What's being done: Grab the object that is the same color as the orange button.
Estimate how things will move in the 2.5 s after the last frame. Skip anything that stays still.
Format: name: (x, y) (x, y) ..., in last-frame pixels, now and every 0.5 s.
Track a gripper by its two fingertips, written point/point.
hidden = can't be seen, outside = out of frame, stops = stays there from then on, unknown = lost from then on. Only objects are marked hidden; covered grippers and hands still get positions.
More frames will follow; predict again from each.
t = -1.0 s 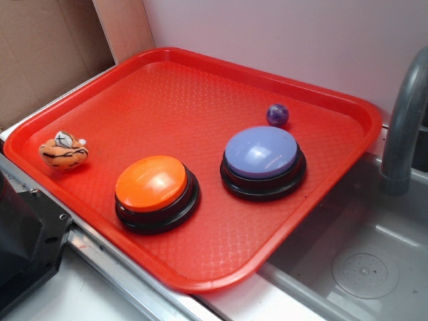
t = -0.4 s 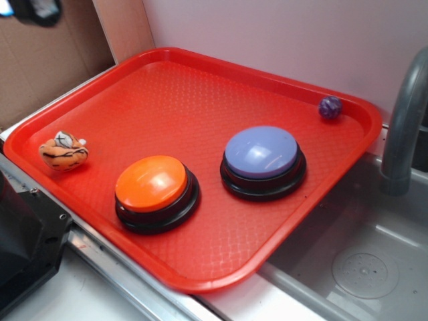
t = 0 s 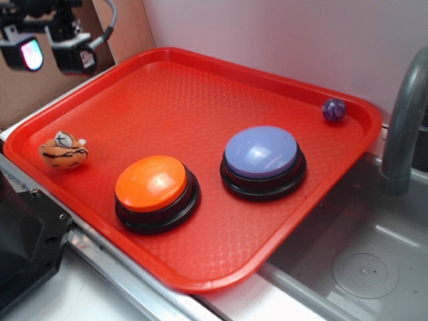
orange tiger plush toy: (64, 152) (64, 152) (70, 151) (72, 134) (51, 54) (64, 19)
robot's right gripper: (34, 70)/(79, 73) (34, 126)/(79, 128) (53, 156)/(94, 157) (70, 161)/(98, 163) (54, 70)/(77, 73) (68, 24)/(90, 33)

